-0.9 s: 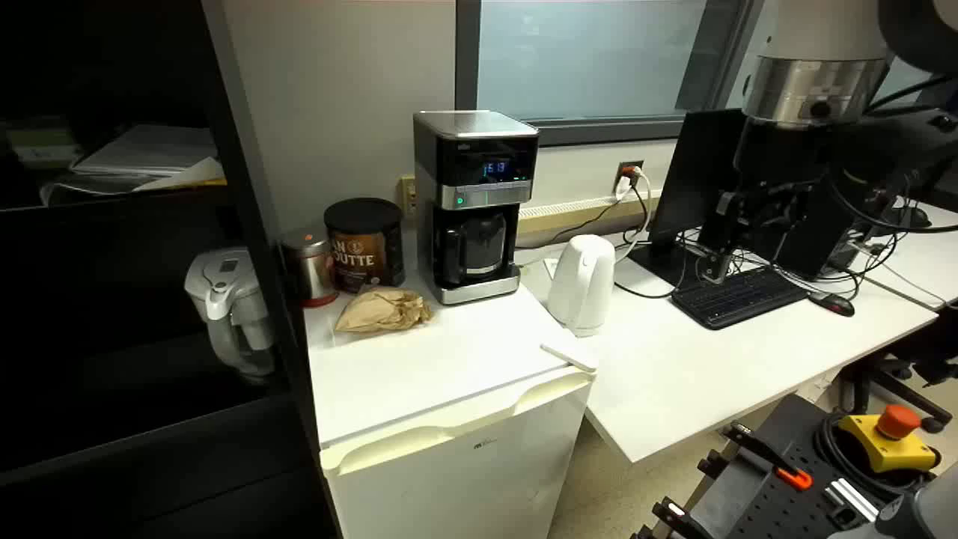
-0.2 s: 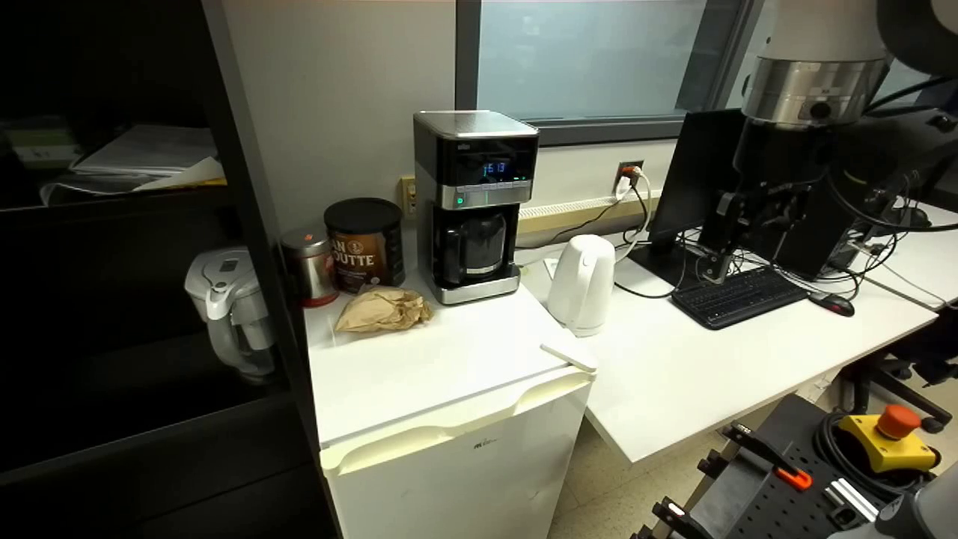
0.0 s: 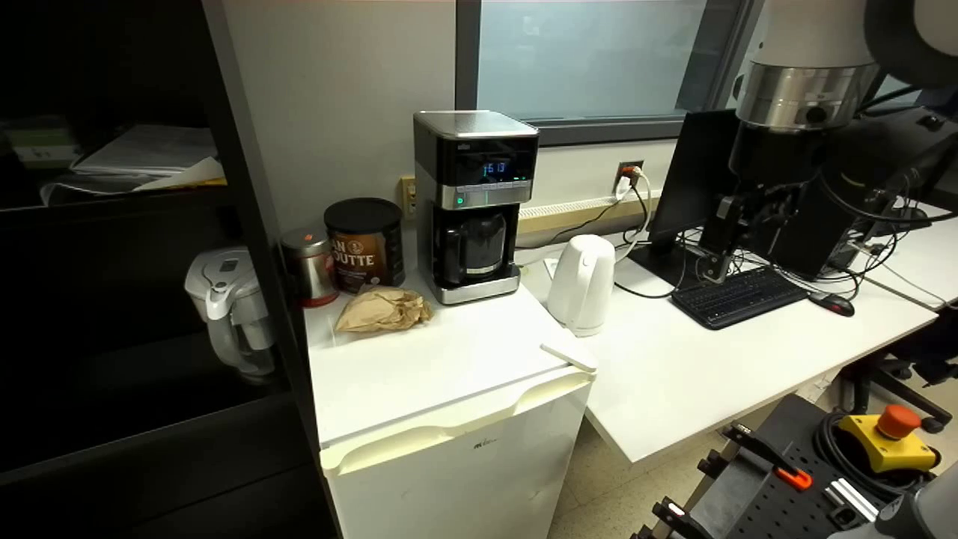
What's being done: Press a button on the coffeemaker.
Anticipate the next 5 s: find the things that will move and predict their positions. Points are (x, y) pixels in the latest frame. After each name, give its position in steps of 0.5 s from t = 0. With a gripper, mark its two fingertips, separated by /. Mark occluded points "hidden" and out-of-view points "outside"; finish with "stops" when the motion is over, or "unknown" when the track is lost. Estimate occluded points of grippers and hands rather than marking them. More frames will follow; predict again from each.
gripper: (757, 250)/(713, 275) (709, 222)/(685, 258) (650, 201)/(641, 235) (597, 197)/(596, 207) (568, 193)/(568, 195) (544, 194)/(544, 195) (533, 192)/(533, 193) (527, 191)/(527, 192) (521, 189)/(521, 190) (514, 189)/(514, 190) (509, 187)/(509, 188)

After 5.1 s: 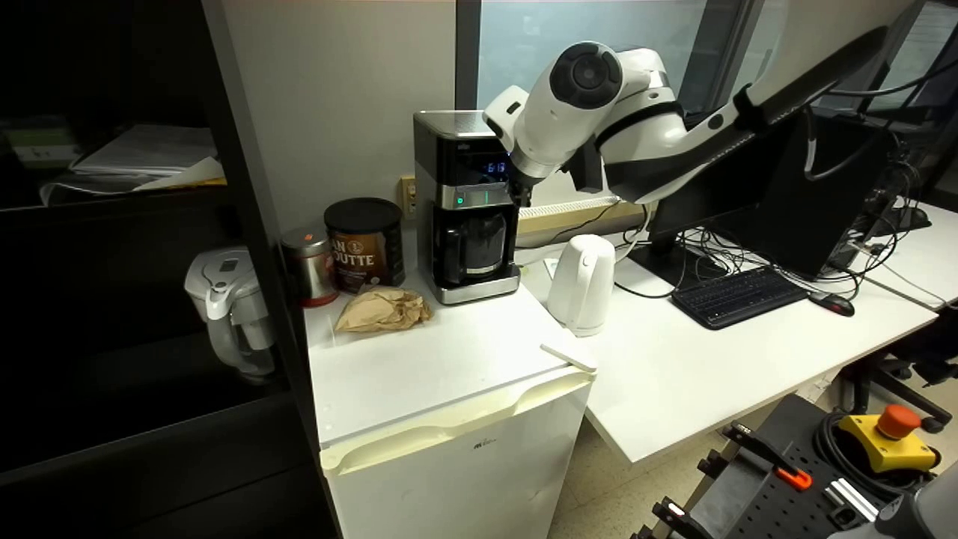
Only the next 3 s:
gripper: (508, 187)/(509, 188) (508, 187)/(508, 188) (508, 187)/(508, 188) (507, 187)/(507, 188) (498, 187)/(498, 188) (502, 203)/(503, 204) (515, 218)/(515, 219)

